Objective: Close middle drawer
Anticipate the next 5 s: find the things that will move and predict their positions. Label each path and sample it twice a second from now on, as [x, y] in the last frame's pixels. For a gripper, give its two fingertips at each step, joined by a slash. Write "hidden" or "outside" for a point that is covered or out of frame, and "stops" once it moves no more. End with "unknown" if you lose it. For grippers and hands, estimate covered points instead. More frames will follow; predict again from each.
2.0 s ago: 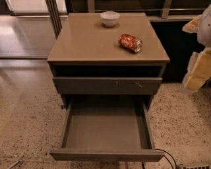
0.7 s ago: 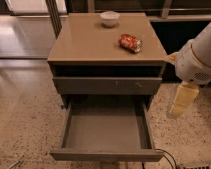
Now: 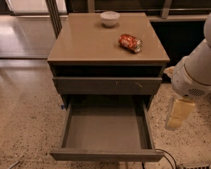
robot gripper: [164, 71]/[170, 129] [159, 81]/[161, 138] [152, 92]/[151, 148] [143, 111]/[141, 164] [143, 116]/[140, 167] [139, 128]/[136, 166] [135, 141]/[132, 164] [133, 150]/[132, 155] [133, 150]/[132, 154] [128, 153]/[127, 157] [124, 156]/[123, 160]

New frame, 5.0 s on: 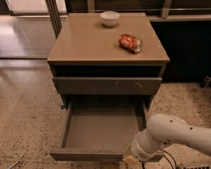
grey wooden drawer: [107, 129] [107, 129] [107, 129] [107, 129] [107, 129] [107, 129] [107, 129] [107, 129] [107, 127] [107, 126] [107, 124]
robot gripper: [124, 156]/[123, 160] [122, 159]/[121, 163] [121, 160]/[121, 165] [121, 160]/[120, 164] [121, 160]/[121, 164] [119, 162]/[119, 166] [116, 163]/[116, 166] [111, 158]/[111, 160] [109, 156]/[109, 159] [106, 154]/[106, 157] [104, 152]/[104, 155]

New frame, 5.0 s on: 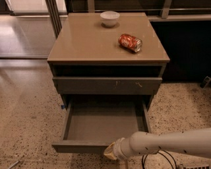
grey wooden drawer: [107, 124] [107, 121] [107, 121] [107, 118] [107, 117] [107, 116] [107, 114] [107, 112] [107, 110] stops
robot gripper: [104, 152]/[104, 155] [99, 145]/[99, 147] [101, 145]/[101, 147] [105, 140]/[105, 142] [106, 138]/[106, 140] [107, 136]/[107, 138] [108, 132]/[108, 134] [109, 128]/[109, 130] [110, 123]/[110, 125] [109, 123]/[109, 126] [108, 122]/[108, 124]

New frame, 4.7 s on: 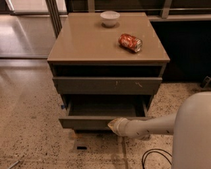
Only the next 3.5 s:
grey wooden drawer: [107, 109] [107, 107] [107, 106] [107, 105] [107, 104] [107, 104] [107, 102] [107, 102]
robot gripper: [108, 123]/[108, 126] [108, 121]/[108, 123] [109, 118]/[109, 121] [111, 116]/[110, 119] [112, 114]/[112, 117] [111, 113]/[111, 116] [111, 112]/[110, 114] [111, 110]/[110, 112]

